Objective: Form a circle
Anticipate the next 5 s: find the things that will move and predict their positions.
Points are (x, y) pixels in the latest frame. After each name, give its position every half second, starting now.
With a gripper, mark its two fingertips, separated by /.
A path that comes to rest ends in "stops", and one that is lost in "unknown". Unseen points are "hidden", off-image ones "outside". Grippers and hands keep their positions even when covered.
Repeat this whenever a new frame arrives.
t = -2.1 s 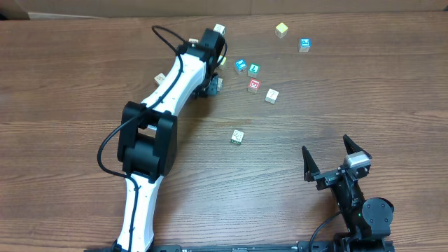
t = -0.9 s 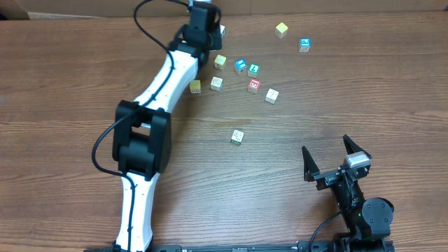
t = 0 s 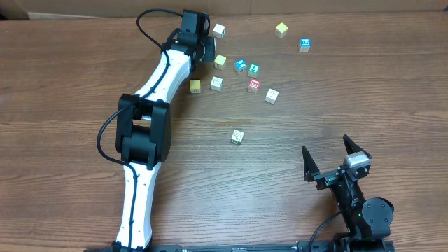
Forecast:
wooden block with blue face: hidden (196, 70) (196, 70) (196, 70) (196, 70) (196, 70) (195, 70) (188, 73) (186, 91) (204, 122) (211, 131)
robot's left gripper: (203, 47)/(203, 47) (201, 55)/(202, 55) (193, 52)/(203, 52) (186, 56)/(204, 56) (188, 61)/(201, 60) (188, 64)/(200, 63) (191, 62)/(197, 62) (178, 52)/(185, 51) (186, 86)/(192, 86) (204, 119)/(210, 119) (205, 132)/(209, 130)

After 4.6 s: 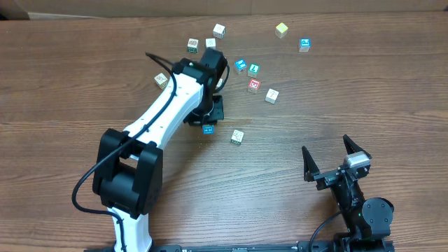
wooden block with blue face: (208, 128) (212, 132) (217, 136) (219, 138) (221, 141) stops
robot's left gripper: (204, 123)/(209, 122) (206, 132)/(211, 131) (212, 132)/(217, 131) (211, 135)/(225, 132) (210, 136)/(226, 132) (211, 142)/(224, 139) (214, 139)/(227, 136) (210, 136)/(224, 132) (208, 136)/(222, 131) (210, 139)/(222, 135) (215, 139)/(220, 136)

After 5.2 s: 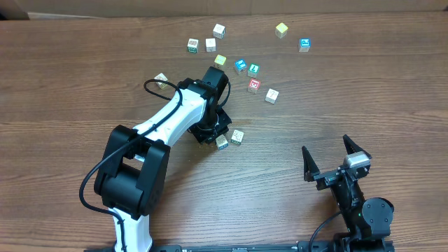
robot's left gripper: (216, 140)/(221, 136) (217, 139)/(222, 135) (217, 138)/(223, 132) (217, 138)/(223, 132) (216, 139)/(225, 130) (216, 138)/(225, 131) (217, 138)/(225, 131) (217, 139)/(225, 131) (218, 138)/(226, 130) (217, 138)/(226, 130) (210, 128)/(222, 116)

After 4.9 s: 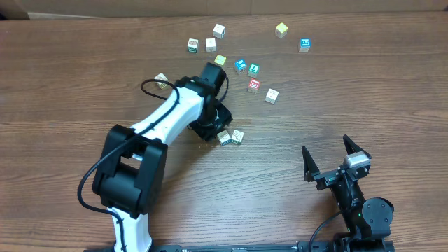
robot's left gripper: (213, 135)/(225, 125) (171, 95)/(185, 79) (128, 105)/(149, 78) stops
robot's right gripper: (306, 148)/(342, 136) (306, 148)/(342, 136) (307, 147)/(343, 136) (298, 153)/(331, 136) (319, 140)/(355, 128) (337, 58)/(379, 60) (306, 45)/(341, 55) (298, 59)/(320, 69) (272, 80)/(297, 88) (270, 86)/(294, 94) (268, 84)/(290, 91)

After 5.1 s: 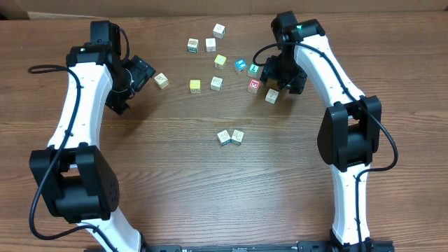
white wooden block: (272, 96) (272, 96) (271, 96) (270, 95) (244, 98) (222, 102) (222, 110) (224, 116) stops
robot's right gripper: (268, 83)/(290, 91) (267, 82)/(289, 90) (270, 92)/(283, 96) (276, 95)/(283, 97) (238, 95)/(246, 95) (222, 96)/(230, 97) (219, 104)/(228, 106) (221, 108)/(233, 111) (222, 108)/(233, 111) (220, 113)/(232, 116) (221, 105)/(238, 109)

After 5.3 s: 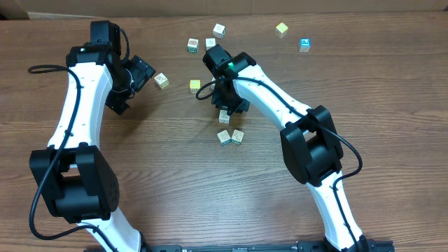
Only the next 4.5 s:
robot's right gripper: (226, 106)/(235, 108) (225, 112)/(233, 114) (217, 111)/(239, 110) (220, 118)/(231, 116) (220, 117)/(229, 118) (222, 118)/(229, 120) (220, 117)/(231, 121) (220, 117)/(231, 121) (221, 118)/(229, 122) (217, 117)/(231, 124)

